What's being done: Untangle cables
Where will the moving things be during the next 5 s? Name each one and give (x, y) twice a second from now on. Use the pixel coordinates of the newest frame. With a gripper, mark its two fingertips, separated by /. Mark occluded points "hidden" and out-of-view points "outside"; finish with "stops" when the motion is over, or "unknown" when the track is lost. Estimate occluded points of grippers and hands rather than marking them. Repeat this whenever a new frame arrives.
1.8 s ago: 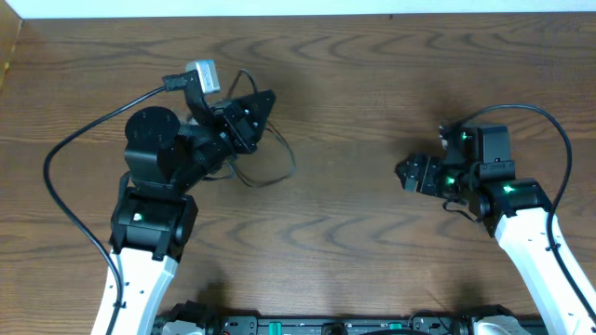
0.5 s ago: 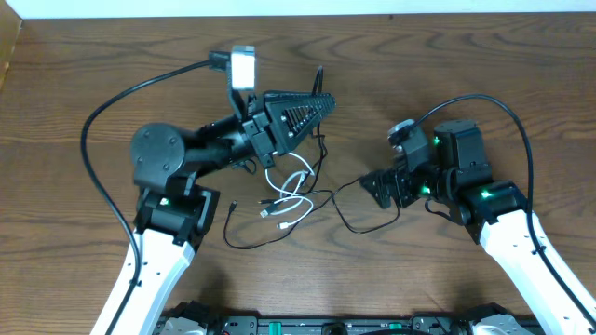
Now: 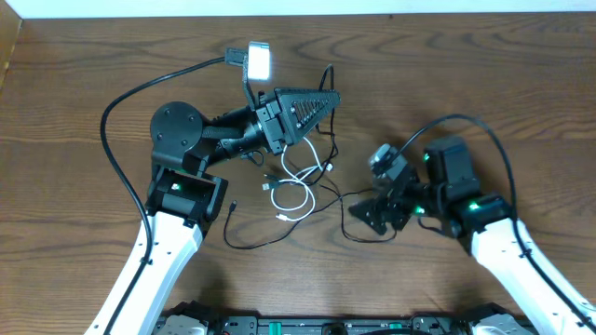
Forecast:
white cable: (296, 181) (317, 177) (312, 180) (315, 180) (312, 173) (310, 174) (298, 191) (305, 206) (300, 208) (295, 209) (295, 209)
long thin black cable: (313, 215) (317, 218) (317, 218) (311, 221) (349, 204) (402, 196) (456, 200) (497, 197) (488, 197) (480, 197) (480, 197)
thicker black cable: (319, 134) (328, 130) (327, 134) (329, 141) (301, 151) (269, 166) (239, 185) (249, 199) (258, 194) (266, 190) (266, 190)
robot's left gripper: (336, 94)/(336, 95) (336, 91)/(336, 92) (338, 97)/(338, 97) (336, 111)/(337, 111) (265, 154)/(267, 153) (190, 169)/(191, 168) (136, 188)/(137, 187) (150, 179)/(151, 177) (205, 160)/(206, 159) stops
robot's right gripper: (348, 212)/(369, 184) (333, 206)/(359, 177) (332, 218)/(350, 194) (340, 208)/(341, 206) (383, 195)/(383, 195) (491, 192)/(491, 192) (575, 230)/(575, 230) outside (463, 143)/(476, 153) (358, 199)/(378, 180) (340, 202)/(355, 178)

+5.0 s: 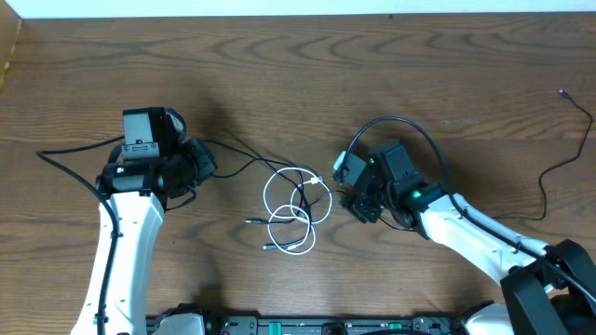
white cable: (295, 209) (295, 209) (295, 209) (295, 209) (296, 209) (296, 206) (292, 205) (292, 205) (293, 197) (374, 178) (474, 156)
long thin black cable: (480, 197) (480, 192) (502, 160) (551, 171) (576, 187) (570, 191) stops
thicker black cable: (266, 190) (266, 190) (266, 190) (266, 190) (270, 188) (286, 177) (283, 171) (288, 168) (291, 162) (282, 163) (270, 166)
robot's left gripper: (209, 162)/(210, 161) (209, 163)/(210, 162) (209, 163)/(210, 162) (210, 163)/(211, 162) (211, 162)/(212, 161) (289, 118)/(290, 118) (275, 127)/(276, 127) (292, 129)/(293, 129) (289, 122)/(290, 122) (257, 140)/(259, 140) (212, 146)/(214, 146)
robot's right gripper: (340, 202)/(355, 178) (354, 174)/(354, 174) (498, 99)/(498, 99) outside outside (448, 135)/(472, 137) (366, 177)/(392, 159) (326, 200)/(347, 178) (309, 193)/(320, 185) (334, 195)/(334, 195) (504, 129)/(504, 129)

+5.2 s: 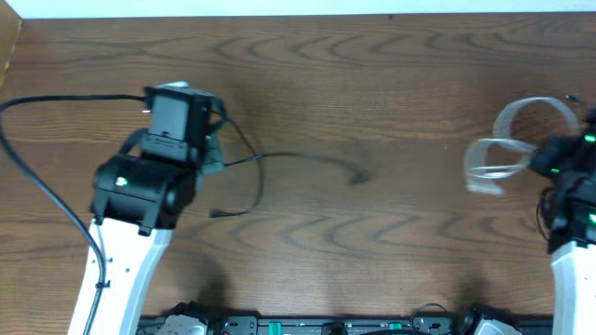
white cable: (514, 147) (555, 172) (562, 172) (523, 153) (471, 130) (506, 146) (541, 162) (562, 172) stops
thicker black cable: (265, 167) (192, 193) (277, 166) (300, 166) (298, 177) (299, 178) (299, 180) (296, 177) (286, 170) (271, 168) (271, 168)
robot's left gripper: (182, 143)/(184, 142) (187, 138)/(189, 137) (265, 132)/(266, 132) (282, 140)/(283, 140) (282, 140)/(283, 140) (281, 142)/(283, 142) (305, 131)/(340, 142) (236, 148)/(284, 149) (174, 179)/(224, 161) (123, 205)/(161, 165) (123, 208)/(161, 167)
robot's right gripper: (572, 142)/(572, 142) (584, 142)/(584, 142) outside (471, 104)/(471, 104) (508, 96)/(508, 96) outside (486, 105)/(511, 112) (380, 159)/(408, 151) (312, 188)/(336, 169) (293, 166)/(318, 148) (238, 159)/(271, 139)

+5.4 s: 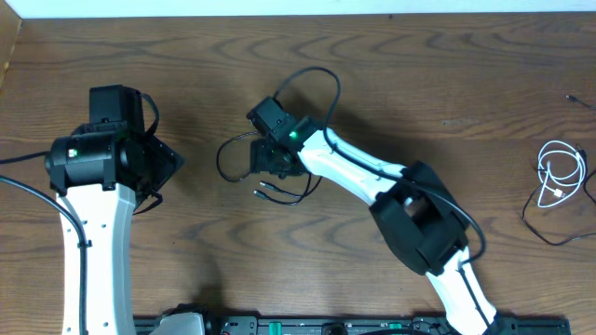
thicker black cable: (271, 168) (283, 168) (375, 144) (515, 112) (563, 147) (545, 137) stops
robot's left gripper: (124, 208)/(161, 167) (127, 208)/(164, 167) (127, 207)/(164, 166) (127, 204)/(163, 163) (127, 204)/(163, 162) (176, 134)/(219, 110) (179, 183)/(229, 170) (166, 211)/(216, 193) (154, 233)/(203, 217) stops
robot's right gripper: (255, 163)/(281, 166) (269, 163)/(269, 163) (386, 72)/(386, 72) outside outside (515, 50)/(558, 62) (422, 132)/(469, 129) (419, 162)/(467, 160) (437, 183)/(491, 178) (437, 206)/(490, 201) (445, 208)/(500, 204)

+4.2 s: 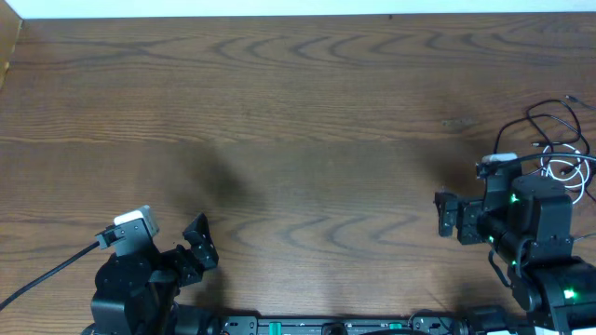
robot's left gripper: (153, 234)/(203, 217) (153, 234)/(203, 217) (153, 234)/(203, 217) (153, 234)/(203, 217) (153, 234)/(203, 217) (153, 234)/(203, 217) (153, 234)/(203, 217) (152, 232)/(202, 217) (156, 206)/(204, 196) (171, 191)/(217, 187) (171, 191)/(217, 187)
robot's right gripper: (437, 196)/(490, 191) (438, 207)/(492, 202) (455, 200)/(515, 194) (457, 190)/(518, 183) (445, 179)/(503, 172) (433, 190)/(485, 184) stops

